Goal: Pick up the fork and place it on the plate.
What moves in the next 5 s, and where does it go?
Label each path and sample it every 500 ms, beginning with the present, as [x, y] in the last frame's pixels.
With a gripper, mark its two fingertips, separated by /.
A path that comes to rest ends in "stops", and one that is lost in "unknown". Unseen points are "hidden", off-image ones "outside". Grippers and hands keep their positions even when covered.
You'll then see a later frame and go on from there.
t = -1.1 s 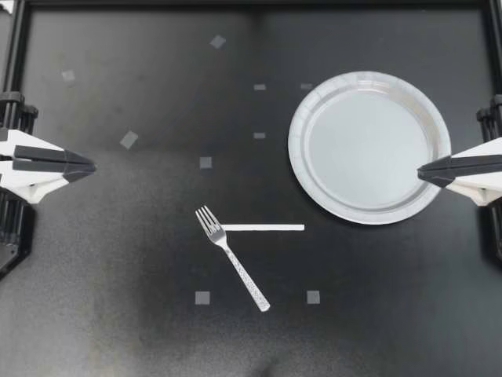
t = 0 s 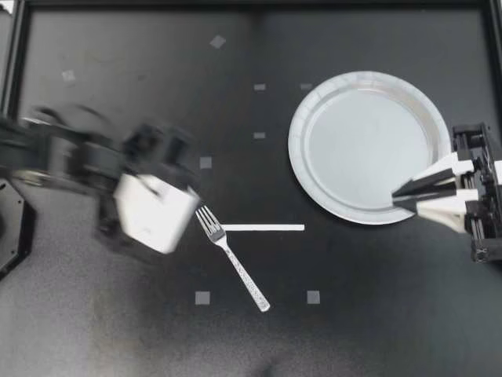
silver fork: [232, 258] [232, 258] [232, 258] [232, 258] [232, 258] [233, 258] [252, 246] [250, 181] [236, 143] [260, 160] [271, 170]
robot's left gripper: [191, 196]/[190, 198] [234, 220]/[209, 258] [237, 225]/[216, 258] [240, 226]/[221, 259] [238, 232]/[224, 256] [233, 237]/[224, 253] [235, 243]/[234, 245] [255, 179]/[255, 182] [212, 144]/[212, 145] [250, 169]/[250, 168] [263, 174]/[263, 174]
robot's right gripper: [404, 208]/[401, 186] [411, 214]/[406, 179] [412, 214]/[407, 179] [418, 213]/[413, 178] [419, 213]/[414, 178] [419, 213]/[414, 178] [419, 212]/[414, 178] [394, 189]/[396, 131] [345, 154]/[359, 106] [318, 104]/[328, 95] [307, 108]/[317, 98]

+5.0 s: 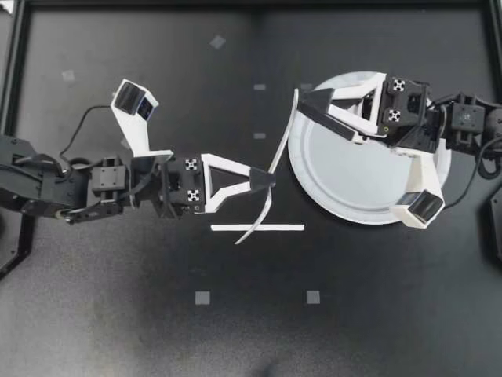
silver fork: [271, 170] [279, 171] [279, 175] [291, 201] [326, 217] [349, 211] [372, 215] [401, 214] [419, 206] [425, 205] [424, 208]
robot's left gripper: [263, 174]/[263, 174] [270, 176]/[270, 175] [271, 182]/[271, 183] [268, 170]/[271, 190] [213, 124]/[220, 175] [213, 128]/[220, 179] [214, 136]/[219, 190] [213, 147]/[214, 206] [211, 154]/[211, 214] [208, 157]/[208, 216] [208, 157]/[207, 216]
robot's right gripper: [307, 108]/[317, 98] [302, 110]/[307, 104] [302, 110]/[303, 108] [301, 114]/[302, 112] [366, 182]/[366, 175] [402, 253]/[402, 247] [417, 254]/[419, 251] [438, 251]/[441, 249] [460, 242]/[464, 239] [459, 244]/[464, 241] [446, 247]/[464, 237]

